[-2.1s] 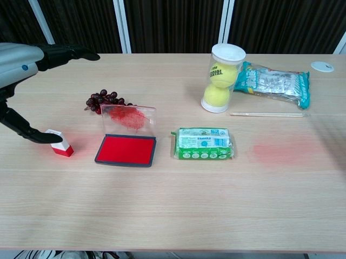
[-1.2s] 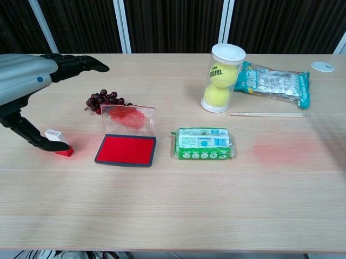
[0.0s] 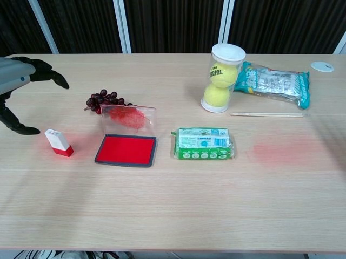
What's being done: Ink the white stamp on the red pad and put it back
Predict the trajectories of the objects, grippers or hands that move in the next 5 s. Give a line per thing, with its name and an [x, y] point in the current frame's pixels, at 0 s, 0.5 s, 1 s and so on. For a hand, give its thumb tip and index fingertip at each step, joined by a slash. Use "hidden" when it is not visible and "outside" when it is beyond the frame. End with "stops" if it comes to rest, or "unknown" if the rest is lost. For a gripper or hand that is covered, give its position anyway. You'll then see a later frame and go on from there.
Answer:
white stamp with red base: [59, 143] [59, 143] [59, 143] [59, 143] [59, 143] [59, 144] [62, 143] [74, 136] [103, 137] [114, 141] [115, 143]
five-fingered robot hand: [39, 132]/[68, 87] [40, 139]/[58, 113] [42, 145]/[54, 128] [48, 147]/[57, 134] [55, 148]/[62, 137] [57, 148]/[60, 139] [64, 146]/[62, 137] [76, 138]/[73, 129] [106, 140]/[103, 129] [118, 143]/[116, 133] [118, 145]/[117, 135]

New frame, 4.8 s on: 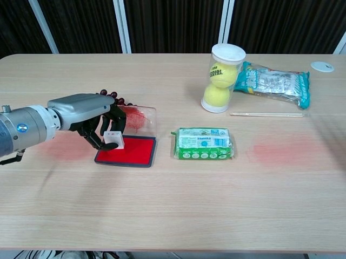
white stamp with red base: [114, 143] [115, 142] [114, 142] [113, 145] [90, 137] [70, 138] [62, 147] [63, 147] [63, 146] stops
five-fingered robot hand: [117, 145]/[116, 135] [119, 145]/[117, 134] [117, 144]/[116, 133] [117, 147]/[115, 136] [92, 139]/[91, 128] [72, 139]/[72, 129] [64, 148]/[64, 139] [64, 147]/[65, 139] [64, 147]/[66, 138] [62, 147]/[67, 138] [58, 147]/[71, 134]

